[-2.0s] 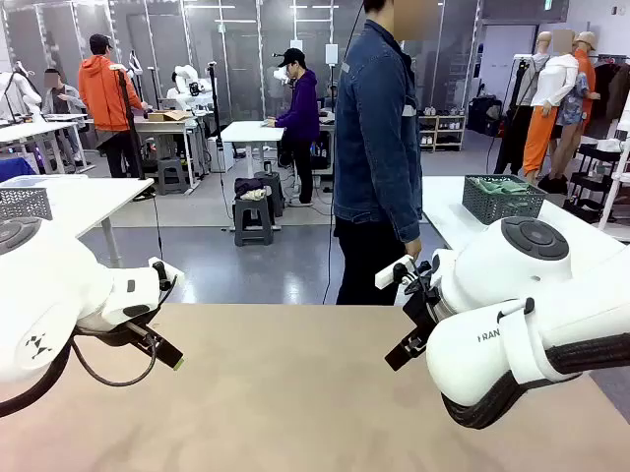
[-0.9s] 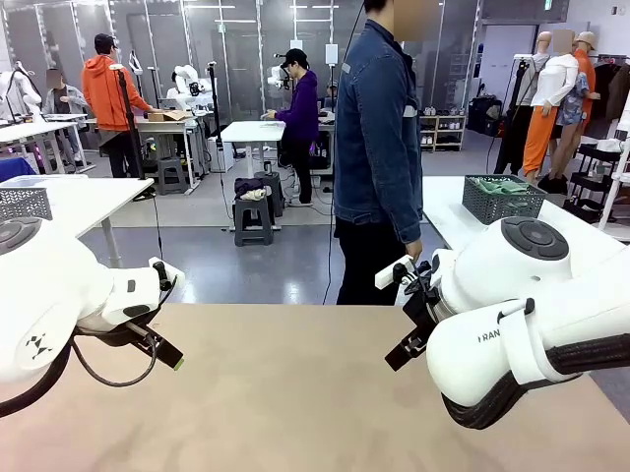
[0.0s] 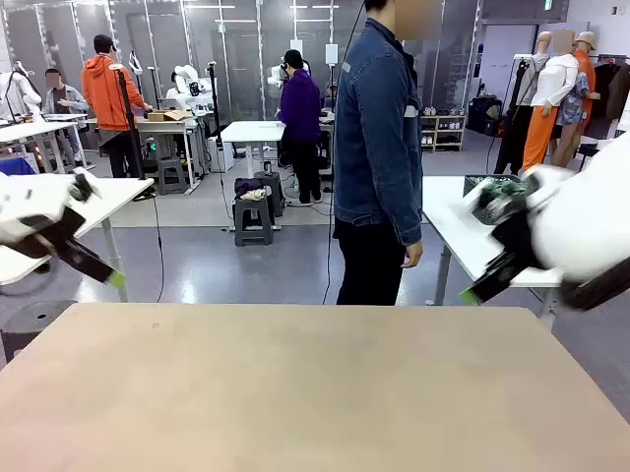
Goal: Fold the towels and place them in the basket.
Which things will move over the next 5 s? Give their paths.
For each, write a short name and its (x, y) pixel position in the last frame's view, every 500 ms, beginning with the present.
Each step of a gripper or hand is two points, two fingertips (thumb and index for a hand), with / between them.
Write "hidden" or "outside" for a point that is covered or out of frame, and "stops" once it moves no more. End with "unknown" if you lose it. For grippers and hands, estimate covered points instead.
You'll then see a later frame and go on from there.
dark gray perforated basket: (503, 200) (503, 200) (503, 200) (503, 200) (503, 200) (503, 200) (503, 200) (503, 200) (492, 198) (484, 177) (481, 151)
green towel: (500, 187) (500, 187) (500, 187) (500, 187) (500, 187) (500, 187) (500, 187) (500, 187) (491, 184) (482, 165) (474, 145)
hand on the left: (416, 263)/(402, 266) (415, 264)/(401, 267) (418, 267)/(404, 271) (423, 274)/(408, 278) (425, 276)/(409, 280) (422, 270)/(407, 274) (421, 239)/(406, 244) (505, 189)/(504, 201) (507, 188)/(507, 200) (497, 166)/(499, 176) (488, 141)/(492, 149)
robot's left gripper: (127, 288)/(103, 267) (42, 230)/(31, 203) outside outside outside/(11, 165) outside outside outside outside outside outside
robot's right gripper: (483, 276)/(458, 303) (580, 204)/(572, 237) (611, 196)/(623, 233) (609, 196)/(618, 232) (623, 180)/outside outside outside outside outside stops

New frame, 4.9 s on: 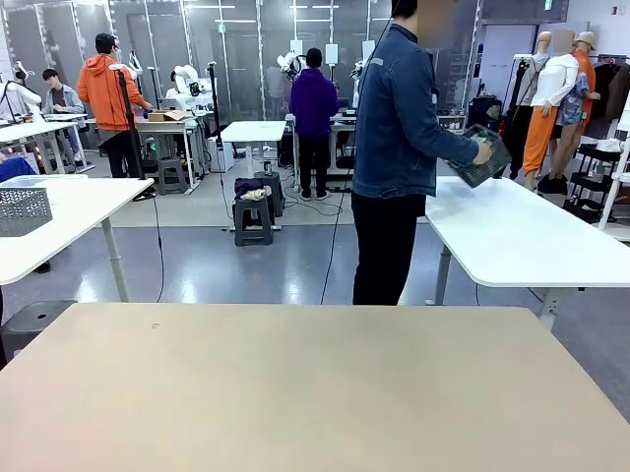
dark gray perforated basket: (478, 155) (491, 138) (492, 129) (495, 130) (502, 183) (551, 228) (588, 236) stops
light blue towel: hidden hidden (454, 173) (447, 179) (445, 183) hidden (445, 183) (445, 183) (445, 183) (445, 183) (455, 163)
green towel: (474, 147) (474, 147) (476, 180) (476, 193) stops
hand on the left: (486, 144)/(490, 151) (492, 132)/(497, 139) (496, 126)/(501, 132) (500, 129)/(506, 134) (501, 175)/(506, 184) (487, 229)/(485, 237) (384, 265)/(369, 263) (408, 258)/(392, 258) (429, 254)/(414, 257) (427, 254)/(411, 258) (474, 165)/(474, 175)
hand on the right: outside (460, 125)/(466, 125) (462, 122)/(468, 121) (466, 122)/(474, 118) (480, 157)/(492, 154) (517, 198)/(535, 195) (535, 202)/(556, 198) (481, 190)/(490, 188) (462, 174)/(469, 169) (455, 177)/(462, 177) (460, 139)/(469, 136)

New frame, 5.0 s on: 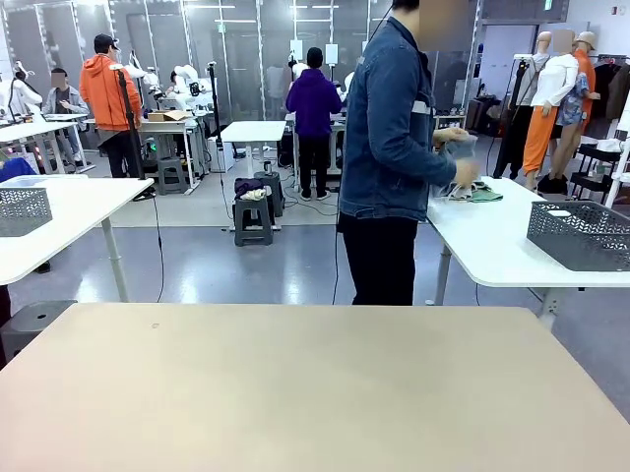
light blue towel: (455, 163) (435, 195) (429, 209) (342, 256) (308, 269) (291, 264) (277, 402) (277, 395) stops
hand on the left: (474, 165)/(474, 175) (460, 147)/(463, 154) (411, 154)/(412, 165) (301, 199)/(299, 206) (247, 229)/(245, 236) (187, 154)/(178, 171) (212, 318)/(206, 334) (232, 311)/(230, 326) (269, 292)/(273, 303) (309, 286)/(307, 297) (347, 280)/(339, 291)
hand on the right: (460, 139)/(469, 136) outside (443, 166)/(452, 181) (397, 210)/(400, 220) (369, 235)/(364, 244) (395, 141)/(390, 159) (364, 324)/(361, 344) (367, 310)/(373, 325) (394, 268)/(407, 276) (390, 234)/(403, 237) outside
robot's left gripper: outside outside outside outside outside outside outside outside outside (15, 194)/(53, 175) (96, 261)/(121, 239)
robot's right gripper: outside outside outside outside outside outside outside outside outside (552, 171)/(574, 194) (456, 226)/(453, 260)

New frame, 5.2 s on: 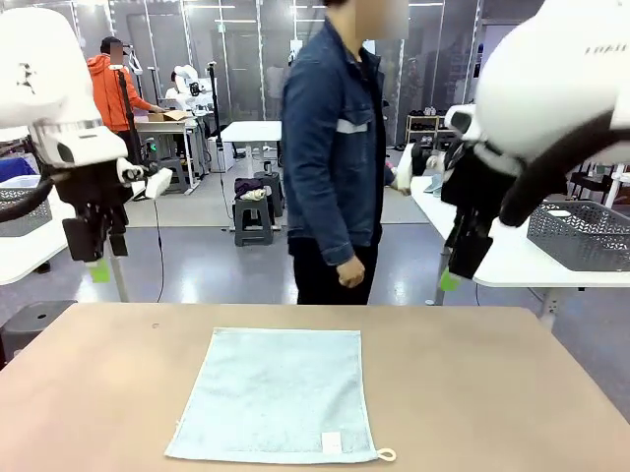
gray towel: (452, 183) hidden hidden (443, 149) (438, 173) (447, 182) (452, 191) (455, 200) (459, 210) (461, 215) (464, 215)
hand on the left: (361, 275)/(352, 285) (400, 247)/(390, 255) (405, 245)/(391, 249) outside (456, 155)/(460, 164) (482, 181)/(482, 193) (488, 183)/(488, 195) (475, 188)/(474, 200) (463, 193)/(460, 205) (470, 193)/(468, 205) (497, 202)/(496, 212)
hand on the right: outside (418, 187)/(428, 187) (420, 181)/(429, 180) (437, 120)/(450, 114) (435, 136)/(444, 133) (448, 140)/(458, 140) (450, 154)/(457, 155) outside outside outside outside
robot's left gripper: (103, 282)/(124, 258) (103, 304)/(124, 277) (106, 305)/(127, 277) (125, 383)/(151, 348) (154, 453)/(181, 405) (161, 452)/(185, 402) (161, 452)/(185, 402) (162, 445)/(182, 397) (169, 458)/(187, 411) (172, 470)/(191, 422) outside/(191, 434)
robot's right gripper: (451, 253)/(445, 290) (448, 288)/(445, 324) (448, 282)/(445, 319) (419, 358)/(424, 403) (391, 398)/(395, 450) (383, 420)/outside (382, 422)/outside (375, 438)/outside (363, 446)/outside stops

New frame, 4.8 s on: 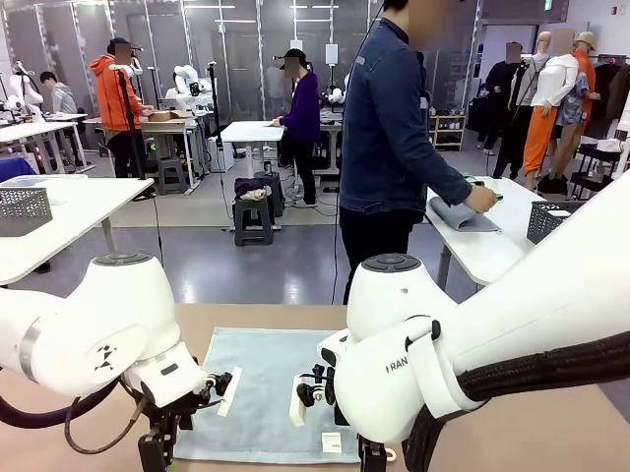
gray towel: (464, 214) (465, 215) (467, 211) (469, 206) (471, 208) (472, 220) (472, 220) (474, 221) (493, 240) (503, 249) (507, 253)
hand on the left: (493, 196)/(491, 206) (502, 211)/(502, 221) (478, 216)/(477, 226) (455, 220)/(452, 230) (453, 232)/(448, 242) (449, 238)/(443, 247) (474, 220)/(471, 233) (488, 220)/(487, 232) (511, 235)/(509, 246) (493, 244)/(490, 254) (450, 249)/(443, 257)
hand on the right: outside outside outside (450, 180)/(469, 182) (472, 188)/(489, 188) (471, 221)/(488, 220) (470, 206)/(479, 209) outside outside outside outside
robot's left gripper: outside/(189, 432) outside/(190, 433) outside/(189, 433) outside/(189, 439) (175, 470)/(187, 440) (178, 462)/(186, 440) (179, 460)/(187, 440) (179, 460)/(187, 440) (179, 461)/(187, 441) (179, 461)/(187, 441) (182, 454)/(184, 450)
robot's right gripper: (364, 446)/outside (364, 446)/outside (364, 446)/outside (364, 453)/outside (366, 456)/outside (366, 460)/outside (367, 460)/outside (369, 457)/outside (368, 455)/outside (367, 453)/outside (368, 460)/(368, 464)

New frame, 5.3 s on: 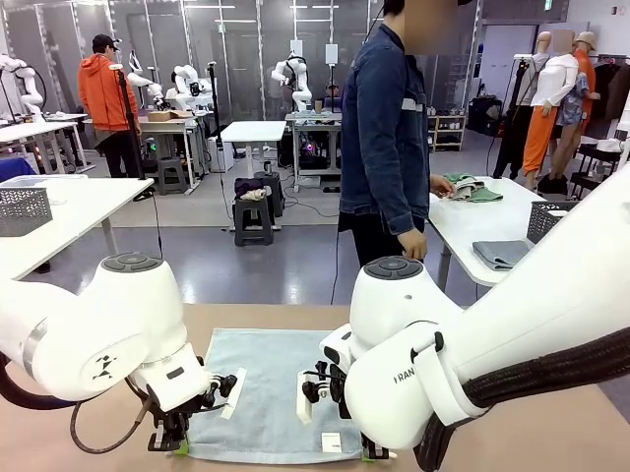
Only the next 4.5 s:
light blue towel: (278, 396) (278, 396) (278, 396) (276, 392) (274, 388) (274, 380) (276, 368) (276, 364) (278, 361) (281, 358)
green towel: (457, 183) (457, 183) (457, 183) (449, 170) (441, 158) (438, 148) (444, 163) (445, 165) hidden hidden
hand on the left: (423, 252)/(414, 260) (423, 252)/(412, 259) (415, 256)/(406, 262) outside outside (449, 183)/(446, 195) (453, 149)/(453, 159) (454, 145)/(456, 151) outside outside
hand on the right: (442, 196)/(454, 193) (447, 188)/(458, 183) (449, 185)/(458, 181) outside outside outside (448, 138)/(459, 134) (449, 144)/(459, 144) (452, 145)/(461, 145) (456, 146)/(463, 147)
robot's left gripper: (183, 453)/(184, 451) (183, 453)/(184, 451) (183, 452)/(184, 450) (188, 421)/(189, 420) (185, 410)/(186, 408) (184, 402)/(185, 400) (189, 353)/(190, 352) (197, 326)/(197, 325) (208, 327)/(208, 326) (212, 327)/(212, 326)
robot's right gripper: (367, 459)/(368, 462) (368, 459)/(368, 462) (366, 459)/(367, 462) (354, 426)/(355, 429) (352, 413)/(352, 416) (354, 405)/(354, 408) (362, 355)/(362, 357) (358, 329)/(359, 331) stops

